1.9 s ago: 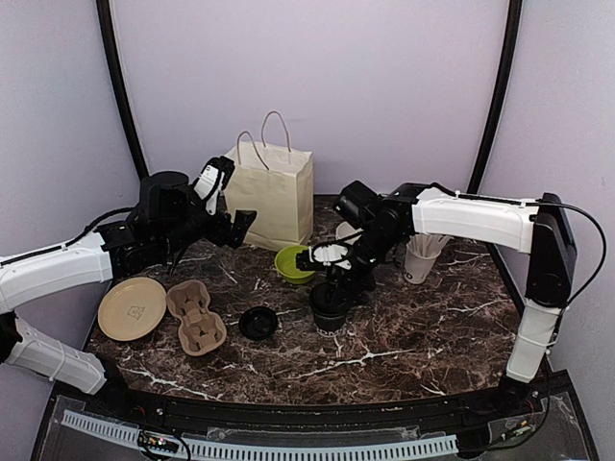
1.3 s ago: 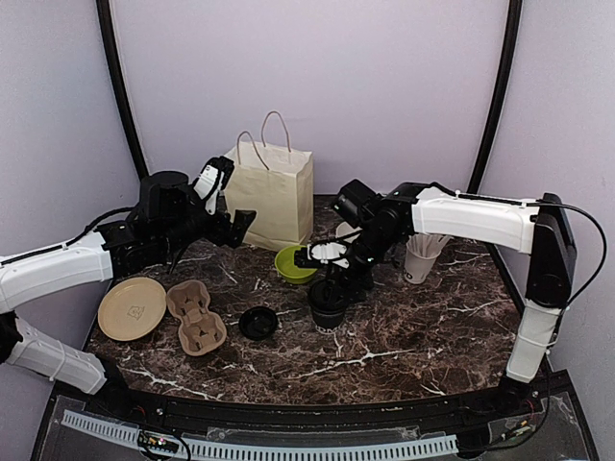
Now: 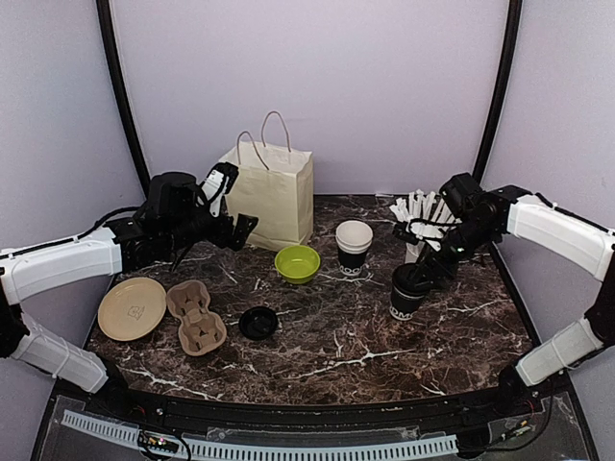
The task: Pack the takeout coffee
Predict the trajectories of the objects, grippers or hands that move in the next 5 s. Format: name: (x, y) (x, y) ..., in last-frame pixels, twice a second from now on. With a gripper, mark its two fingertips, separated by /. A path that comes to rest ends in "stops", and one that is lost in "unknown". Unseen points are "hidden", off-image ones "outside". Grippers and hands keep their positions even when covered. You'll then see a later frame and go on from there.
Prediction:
black coffee cup with lid: (408, 291) (458, 288) (477, 281) stops
robot's right gripper: (411, 286)/(418, 266) (461, 280)/(474, 264) (477, 268)/(494, 258) (479, 243)/(499, 232) (433, 196)/(443, 179) (341, 234)/(346, 221) (344, 241)/(350, 229) (344, 246)/(348, 236) (345, 245)/(347, 241) stops

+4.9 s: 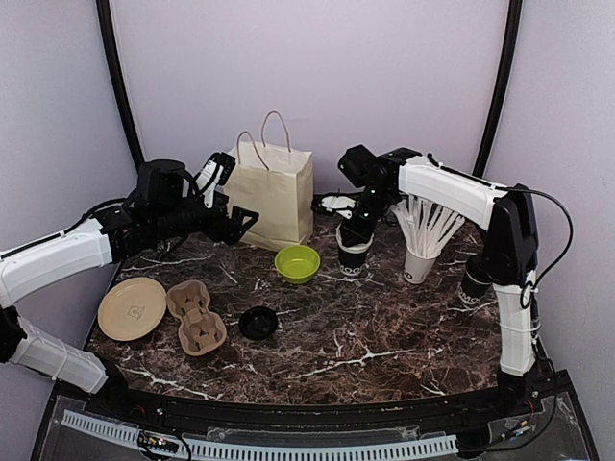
open black paper cup: (353, 251) (353, 251) (355, 260) (344, 253) (335, 249) (332, 250) (333, 242) (336, 233) (340, 225) (332, 263) (324, 292)
open black paper cup: (354, 245) (354, 245) (356, 252) (347, 243) (339, 238) (337, 239) (339, 230) (342, 221) (346, 212) (349, 201) (351, 202)
robot's left gripper: (227, 200)/(257, 216) (228, 200)/(257, 217) (236, 206)/(264, 226) (286, 238)/(305, 267) (310, 246)/(331, 273) (329, 249)/(341, 270) (332, 241)/(344, 263) (332, 234)/(344, 256) (336, 226)/(348, 249) (324, 265)/(336, 296) (323, 269)/(334, 299)
robot's right gripper: (345, 245)/(347, 241) (346, 245)/(347, 243) (351, 248)/(351, 247) (348, 228)/(348, 227) (342, 230)/(342, 229) (341, 231)/(341, 230) (344, 220)/(344, 219) (351, 212)/(351, 212) (359, 199)/(359, 199) (371, 182)/(371, 181) (368, 192)/(368, 191)

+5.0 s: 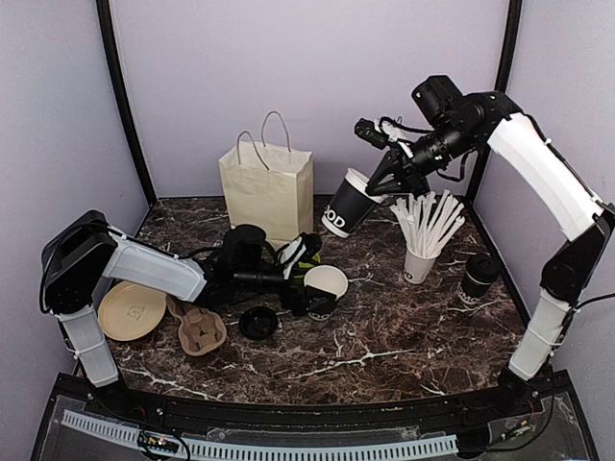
open black paper cup: (352, 203) (352, 207) (352, 226) (350, 234) (348, 240) (346, 243) stops
robot's left gripper: (322, 269)/(334, 299) (315, 274)/(329, 303) (300, 220)/(317, 253) (271, 217)/(296, 249) (262, 206)/(289, 238) (258, 206)/(286, 237) (244, 249)/(267, 262) (257, 322)/(270, 332) (261, 331)/(271, 341) (264, 336)/(271, 344) (260, 334)/(265, 340)
robot's right gripper: (368, 192)/(368, 191) (361, 199)/(361, 199) (359, 222)/(359, 221) (348, 234)/(348, 234) (344, 234)/(345, 232) (343, 237)/(347, 228) (357, 227)/(361, 215) (361, 235)/(363, 222) stops

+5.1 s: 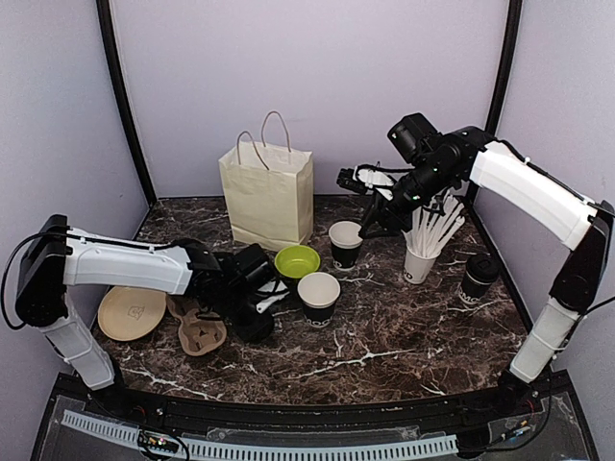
black plastic lid: (255, 326) (255, 325) (255, 325) (255, 325) (258, 304) (271, 230) (288, 163) (302, 167) (314, 176) stops
robot's left gripper: (262, 328)/(266, 334) (262, 314)/(273, 329) (258, 333)/(268, 348) (260, 333)/(264, 340) (258, 331)/(260, 335) (285, 223)/(288, 227) (301, 175)/(303, 178) (309, 175)/(310, 178) (320, 191)/(322, 193) stops
robot's right gripper: (361, 236)/(364, 223) (361, 235)/(363, 223) (360, 235)/(363, 223) (359, 237)/(361, 225) (359, 237)/(361, 225) (362, 181)/(368, 174) (349, 166)/(340, 186) (337, 166)/(317, 187) (325, 166)/(312, 186) (322, 172)/(312, 188) (319, 172)/(310, 186)

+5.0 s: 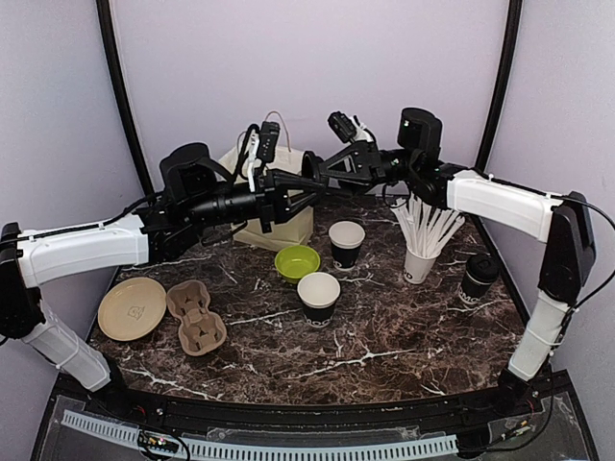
open black paper cup: (318, 299) (318, 299) (318, 299) (318, 299) (323, 300) (336, 310) (349, 335) (350, 336) (351, 336) (359, 336) (365, 331)
black plastic lid: (312, 173) (324, 174) (344, 208) (328, 234) (332, 244) (333, 250) (333, 254) (365, 257) (407, 295) (419, 317) (414, 328)
robot's left gripper: (322, 187)/(324, 191) (269, 201)/(290, 218) (257, 271)/(268, 274) (282, 277)/(288, 279) (299, 289)/(304, 291) (310, 293)/(315, 296) (309, 294)/(315, 298) (315, 286)/(323, 318) (330, 296)/(321, 332) (353, 316)/(336, 348) (358, 310)/(346, 341)
robot's right gripper: (319, 172)/(310, 186) (324, 173)/(327, 178) (341, 212)/(351, 200) (329, 246)/(336, 226) (331, 253)/(337, 232) (331, 260)/(336, 237) (332, 264)/(337, 242) (366, 256)/(372, 234) (408, 306)/(414, 283) (418, 324)/(424, 303) (413, 330)/(422, 303)

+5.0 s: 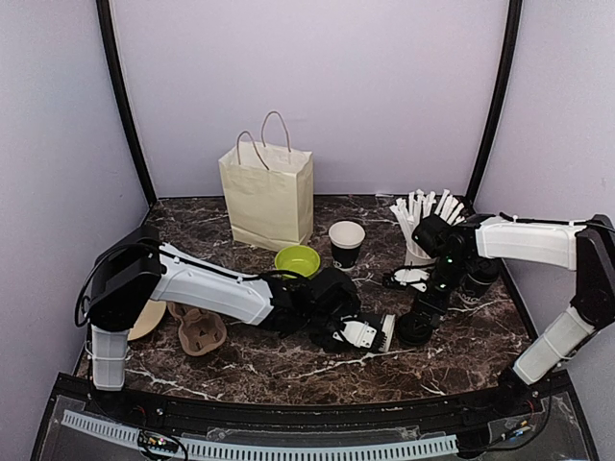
open black paper cup: (365, 330) (362, 318) (357, 270) (354, 277) (333, 308) (330, 319) stops
black plastic lid: (413, 329) (413, 330) (413, 330) (413, 330) (413, 330) (413, 330) (413, 330) (413, 330) (413, 330) (408, 320) (400, 301)
robot's left gripper: (358, 311)/(346, 341) (347, 311)/(345, 340) (343, 272)/(354, 298) (324, 269)/(341, 304) (218, 212)/(255, 231) (209, 220)/(247, 236) (217, 192)/(255, 209) (210, 196)/(245, 210) (212, 198)/(245, 212) stops
robot's right gripper: (412, 330)/(422, 302) (402, 299)/(410, 271) (381, 286)/(379, 262) (371, 273)/(371, 272) (340, 318)/(339, 317) (341, 339)/(335, 318) (381, 307)/(378, 275) (418, 344)/(419, 306) (413, 343)/(414, 308) (415, 338)/(416, 314) (399, 305)/(402, 280)

